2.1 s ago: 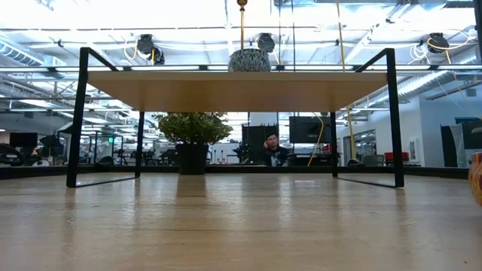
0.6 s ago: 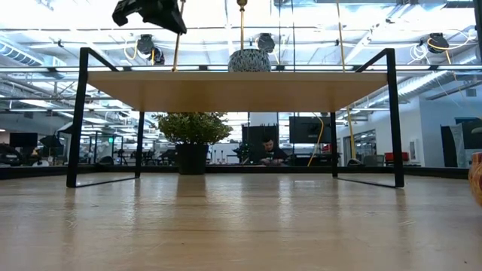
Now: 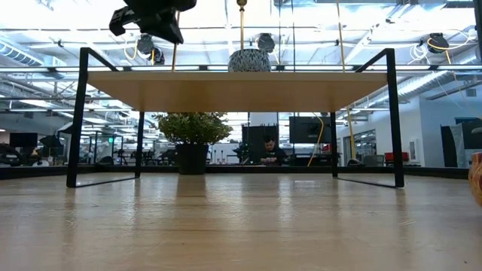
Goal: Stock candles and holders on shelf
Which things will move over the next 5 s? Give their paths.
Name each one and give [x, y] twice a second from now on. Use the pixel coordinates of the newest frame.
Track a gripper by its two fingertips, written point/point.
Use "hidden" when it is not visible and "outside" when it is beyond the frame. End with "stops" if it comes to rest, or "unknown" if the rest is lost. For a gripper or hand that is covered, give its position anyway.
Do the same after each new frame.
thin gold candlestick: [176, 35] [175, 35] [175, 35] [175, 35] [173, 35] [170, 35] stops
robot's left gripper: [187, 43]/[188, 42] [186, 45]/[187, 44] [186, 46]/[188, 45] [184, 48]/[186, 47] [183, 49]/[187, 47] [185, 49]/[189, 48] [184, 49]/[192, 47] [177, 46]/[188, 42] [166, 41]/[177, 36] [168, 38]/[177, 29] outside

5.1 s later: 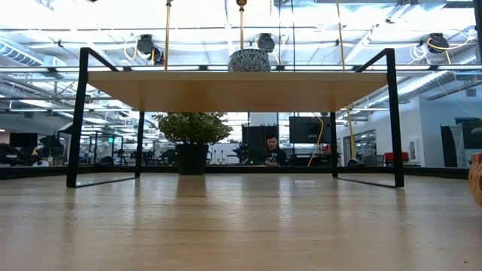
robot's right gripper: outside outside outside outside outside outside outside/[478, 144] outside/[473, 145] outside outside/[478, 160] outside/[479, 165]

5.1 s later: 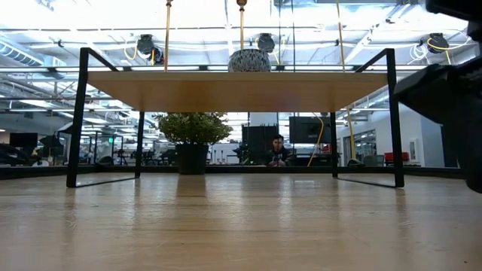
robot's right gripper: outside outside outside outside/[443, 141] outside outside outside outside outside outside outside

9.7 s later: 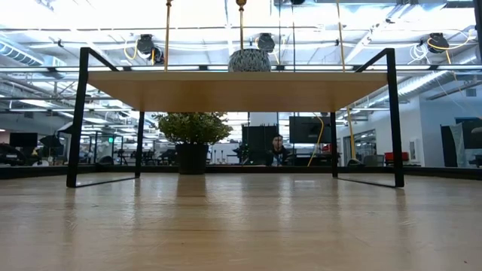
orange speckled candle jar: hidden hidden hidden [175, 6] [178, 28] [184, 47] [184, 54] [182, 60] [179, 61] stops
robot's left gripper: outside outside outside [175, 27]/[206, 9] [180, 56]/[211, 39] [188, 68]/[218, 54] [188, 77]/[219, 63] [187, 84]/[218, 71] [185, 84]/[217, 71] [182, 79]/[217, 64] [181, 71]/[214, 58]

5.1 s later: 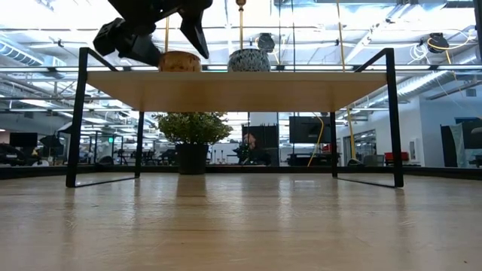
orange speckled candle jar: [180, 64] [182, 63] [182, 63] [182, 63] [182, 63] [182, 63] [182, 63] [182, 63] [180, 63] [178, 63] [163, 62]
robot's left gripper: [181, 70]/[214, 58] [185, 66]/[210, 56] [183, 66]/[212, 55] [180, 56]/[212, 43] [195, 38]/[217, 22] [224, 37]/[224, 36] [225, 43]/[225, 43] [219, 43]/[219, 43] [229, 60]/[229, 59] [221, 66]/[221, 66] [212, 67]/[212, 67]

